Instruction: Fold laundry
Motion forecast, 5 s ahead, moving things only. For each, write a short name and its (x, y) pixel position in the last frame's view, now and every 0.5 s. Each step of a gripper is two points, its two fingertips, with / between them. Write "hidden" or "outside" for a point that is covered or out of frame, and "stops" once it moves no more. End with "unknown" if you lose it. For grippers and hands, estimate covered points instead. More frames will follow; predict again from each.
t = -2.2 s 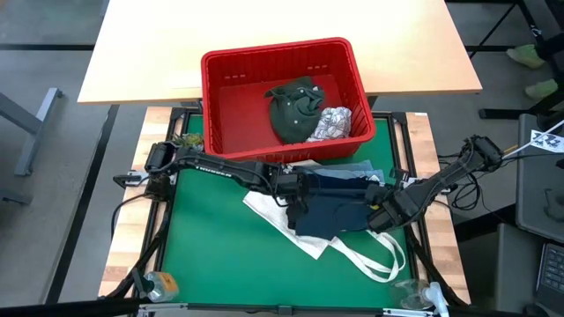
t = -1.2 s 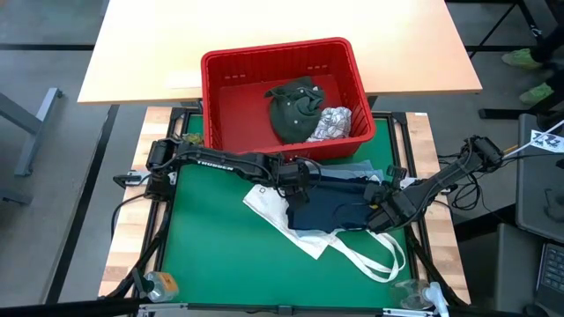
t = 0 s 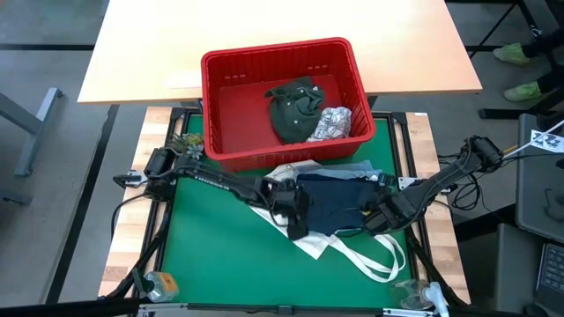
robot's left gripper: (307, 210)/(308, 217) (300, 221)/(302, 228) (303, 216)/(305, 223) (311, 203)/(313, 210) (311, 184)/(314, 190) (307, 180)/(310, 186) (306, 180)/(309, 186) (310, 189)/(313, 195) (312, 184)/(315, 191) (305, 190)/(306, 199) (264, 190)/(266, 200)
robot's right gripper: (370, 202)/(373, 194) (375, 199)/(378, 191) (380, 196)/(383, 187) (370, 206)/(373, 197) (361, 218)/(363, 209) (360, 219)/(363, 211) (363, 230)/(365, 222) (362, 231)/(365, 223) (355, 228)/(358, 219) stops

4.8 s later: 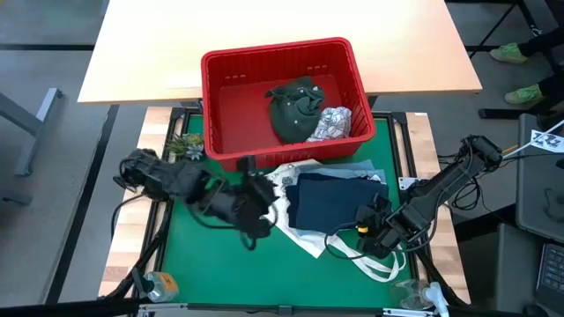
robot's left gripper: (277, 188)/(279, 197) (258, 195)/(261, 203) (250, 193)/(254, 199) (286, 221)/(286, 229) (296, 206)/(296, 213) stops
robot's right gripper: (352, 227)/(355, 218) (352, 228)/(355, 219) (354, 222)/(356, 213) (344, 146)/(348, 136) (343, 109)/(350, 103) (332, 114)/(338, 110) (334, 114)/(340, 109) (325, 108)/(331, 102) (323, 120)/(328, 114) (324, 131)/(329, 125) (320, 137)/(324, 132)

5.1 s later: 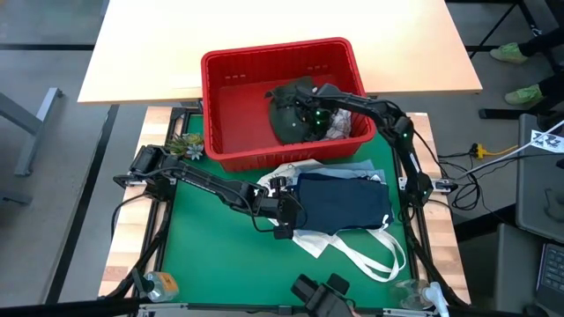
white patterned cloth: (331, 125) (331, 126) (331, 125) (331, 125) (329, 123) (329, 117) (336, 105) stops
robot's left gripper: (297, 204)/(298, 211) (297, 204)/(298, 211) (297, 204)/(298, 212) (297, 205)/(298, 212) (297, 204)/(298, 212) (291, 185)/(293, 193) (293, 172)/(295, 181) (305, 138)/(308, 148) (305, 119)/(310, 132) (313, 116)/(317, 128) (321, 115)/(321, 116)
robot's right gripper: (319, 139)/(323, 133) (320, 140)/(323, 134) (323, 137)/(324, 135) (326, 124)/(327, 124) (330, 116)/(331, 116) (339, 105)/(339, 104) (352, 83)/(353, 83) stops

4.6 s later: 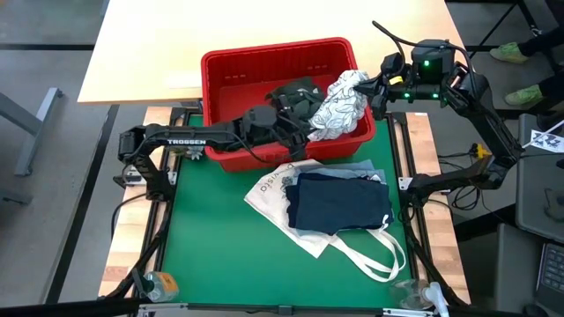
white patterned cloth: (339, 107) (340, 105) (331, 105) (324, 117) (317, 155) (301, 189) (293, 196) (285, 203) (284, 209) (285, 214) (285, 216)
robot's left gripper: (314, 116)/(318, 128) (323, 110)/(323, 111) (309, 89)/(310, 89) (293, 96)/(293, 96) (278, 146)/(278, 146) (261, 201)/(261, 201) (284, 230)/(284, 230) (290, 233)/(290, 233) (294, 226)/(294, 226) (302, 216)/(302, 216) (316, 212)/(316, 212)
robot's right gripper: (355, 86)/(356, 86) (357, 84)/(357, 83) (357, 81)/(357, 80) (357, 86)/(357, 85) (351, 127)/(350, 126) (334, 174)/(333, 173) (315, 171)/(315, 170) (306, 173)/(306, 165) (310, 197)/(307, 183) (320, 227)/(316, 211) (314, 247)/(309, 232)

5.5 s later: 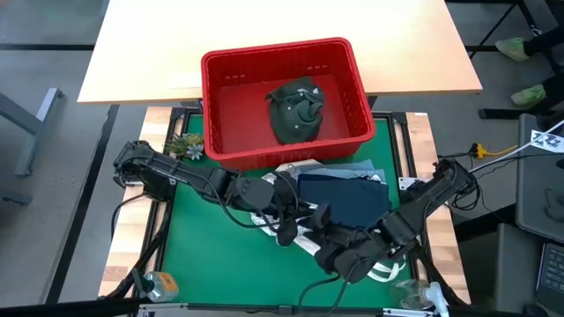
white patterned cloth: (285, 216) (286, 216) (286, 216) (286, 216) (292, 218) (300, 223) (308, 229) (304, 226) (301, 225) (298, 224) (294, 223)
robot's left gripper: (316, 211)/(316, 211) (316, 211)/(316, 212) (316, 216)/(316, 216) (316, 216)/(316, 217) (311, 214)/(311, 217) (300, 207)/(301, 217) (298, 210)/(298, 217) (290, 248)/(289, 255) (296, 256)/(296, 267) (302, 250)/(303, 262) (302, 257)/(302, 257)
robot's right gripper: (304, 232)/(299, 221) (305, 222)/(301, 213) (309, 215)/(306, 211) (308, 212)/(308, 212) (321, 225)/(320, 225) (354, 259)/(354, 259) (367, 277)/(367, 277) (359, 269)/(359, 268) (354, 264)/(354, 264) (347, 255)/(347, 255) (339, 242)/(339, 242)

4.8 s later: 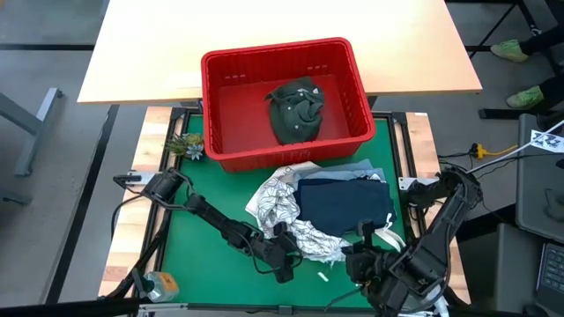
white patterned cloth: (295, 223) (293, 225) (296, 225) (298, 225) (306, 223) (311, 223) (313, 225) stops
robot's left gripper: (302, 251)/(303, 258) (301, 273)/(301, 273) (306, 285)/(306, 285) (314, 273)/(314, 273) (328, 263)/(328, 263) (355, 265)/(355, 266) (352, 264)/(352, 265) (352, 260)/(353, 265) (352, 250)/(351, 262) (321, 232)/(320, 243) (263, 207)/(267, 215)
robot's right gripper: (343, 248)/(342, 248) (335, 229)/(335, 229) (336, 182)/(336, 182) (338, 176)/(338, 176) (365, 167)/(365, 167) (370, 171)/(370, 171) (371, 172)/(371, 163) (370, 190)/(370, 179) (364, 218)/(363, 206) (359, 244)/(357, 231) (352, 251)/(351, 239)

